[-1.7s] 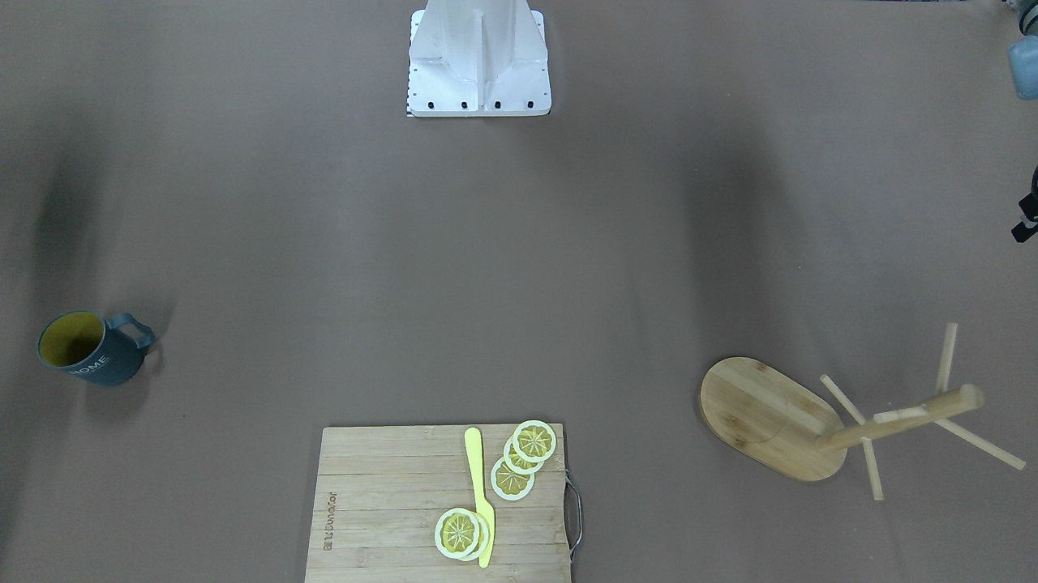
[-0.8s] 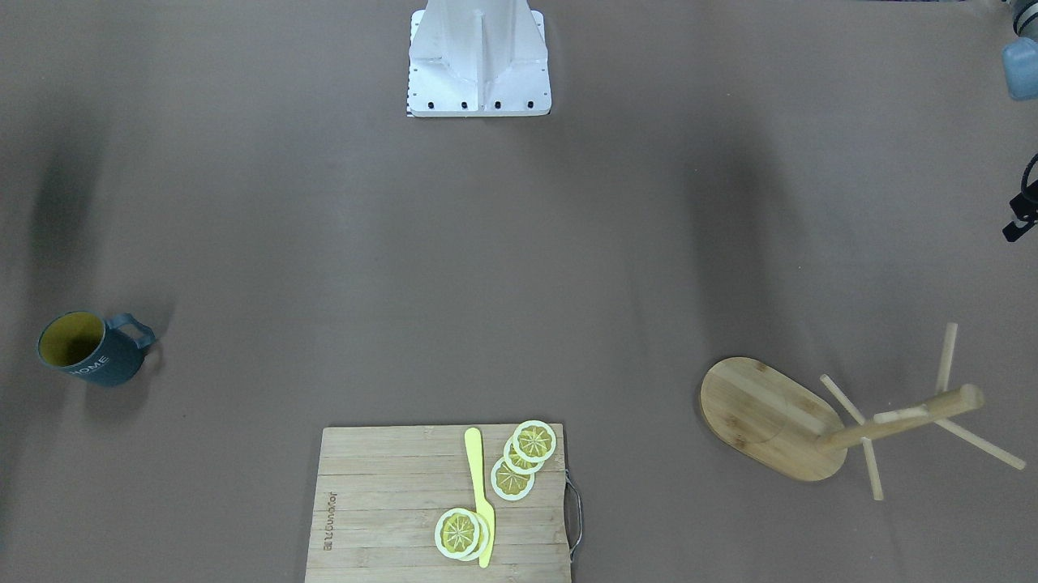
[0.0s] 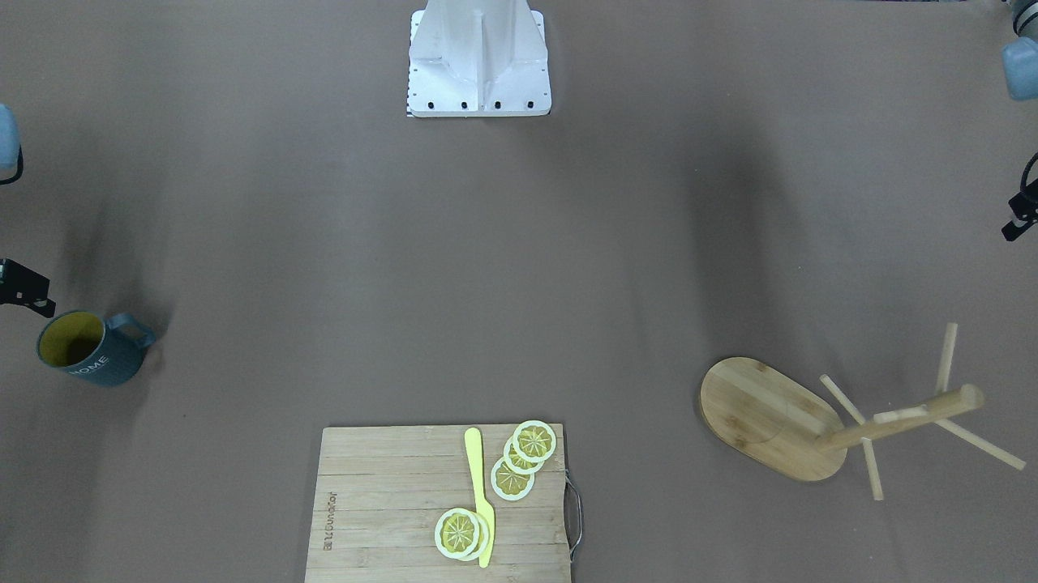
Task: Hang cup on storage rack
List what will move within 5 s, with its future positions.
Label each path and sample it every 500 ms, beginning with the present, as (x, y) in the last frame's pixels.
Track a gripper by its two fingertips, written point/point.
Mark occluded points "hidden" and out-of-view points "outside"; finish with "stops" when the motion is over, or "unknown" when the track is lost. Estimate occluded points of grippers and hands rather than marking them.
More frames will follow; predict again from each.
blue mug with yellow interior: (94, 348) (94, 348) (95, 348) (166, 336) (309, 312) (424, 289) (455, 271) (485, 253) stops
robot's left gripper: outside/(1007, 238) outside/(1007, 240) outside/(1008, 241) outside/(1007, 243) outside/(1006, 244) outside/(1006, 245) outside/(1003, 245) (1015, 261)/(957, 254) (859, 266)/(809, 248) (685, 252)/(639, 226) (581, 231)/(535, 196)
robot's right gripper: (70, 321)/(1, 331) (87, 341)/(22, 346) (76, 351)/(36, 353) (69, 356)/(66, 356) (232, 339)/(229, 340) (410, 289)/(407, 289) (454, 262)/(451, 263) (469, 251)/(440, 259) (408, 259)/(349, 275) (305, 286)/(243, 302) (255, 298)/(192, 312)

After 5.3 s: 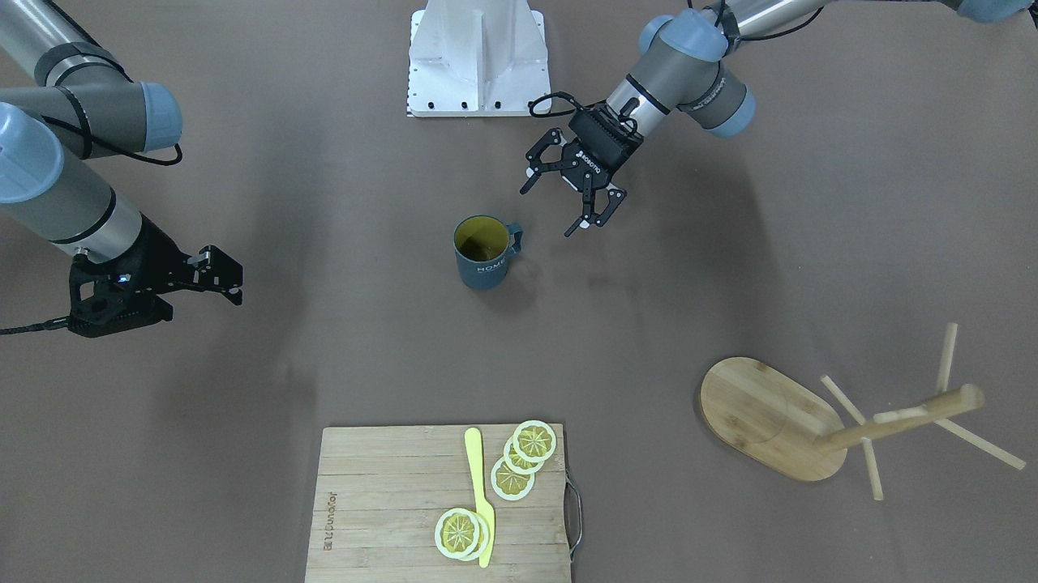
blue mug with yellow interior: (485, 253) (485, 253) (485, 253) (485, 253) (485, 253) (485, 253) (491, 254) (496, 255) (543, 275) (635, 316) (716, 357)
robot's left gripper: (564, 232)/(524, 193) (555, 248)/(523, 206) (541, 252)/(512, 212) (534, 257)/(508, 221) (529, 263)/(505, 228) (518, 262)/(500, 236) (508, 253)/(501, 244) (508, 247)/(499, 238) (551, 255)/(543, 245) (626, 293)/(625, 286) (723, 339)/(732, 338)

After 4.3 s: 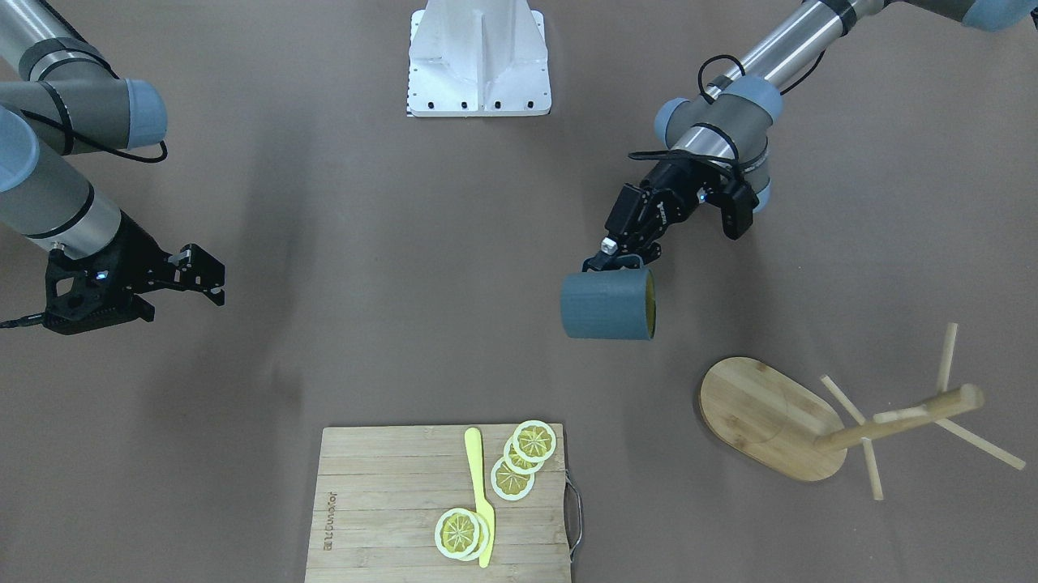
blue mug with yellow interior: (608, 303) (689, 343) (771, 384) (839, 417) (859, 421) (878, 426) (883, 432) stops
robot's left gripper: (596, 277)/(593, 269) (693, 323)/(699, 319) (761, 357)/(775, 357) (823, 382)/(842, 384) (839, 392)/(858, 395) (848, 386)/(867, 390) (852, 383)/(872, 386) (848, 364)/(914, 376) (870, 288)/(936, 283) (919, 285)/(928, 260) outside/(998, 297)
robot's right gripper: (220, 303)/(155, 317) (223, 303)/(157, 317) (223, 304)/(158, 318) (223, 304)/(157, 318) (223, 305)/(157, 319) (223, 305)/(157, 319) (220, 306)/(154, 319) (210, 308)/(144, 321) (194, 312)/(127, 324) (84, 326)/(10, 331) outside

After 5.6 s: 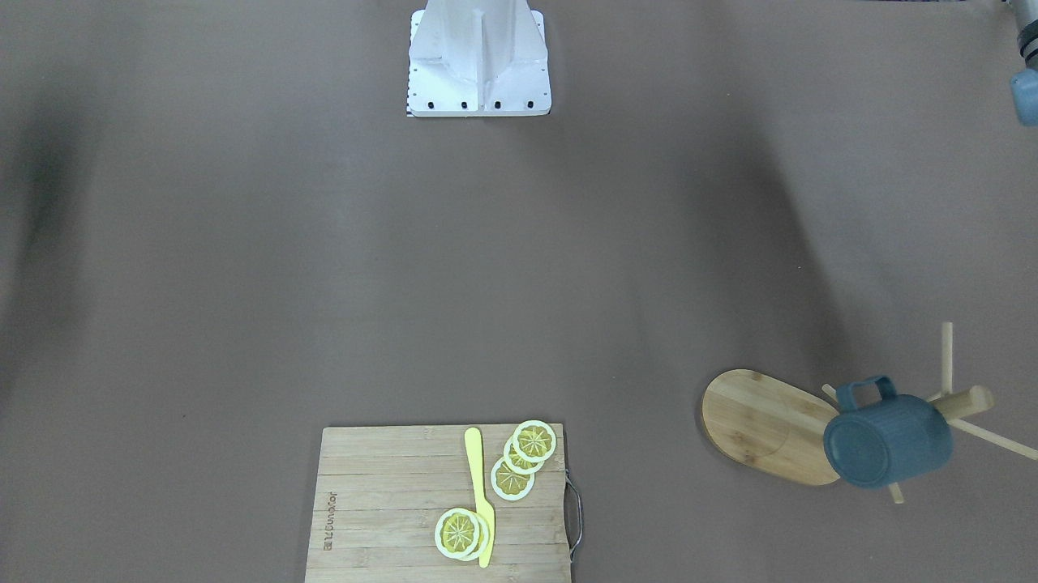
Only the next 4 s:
robot's left gripper: outside outside/(1031, 236) outside/(1014, 205) outside/(1006, 179) outside/(1004, 184) outside/(1006, 183) outside/(1015, 184) stops

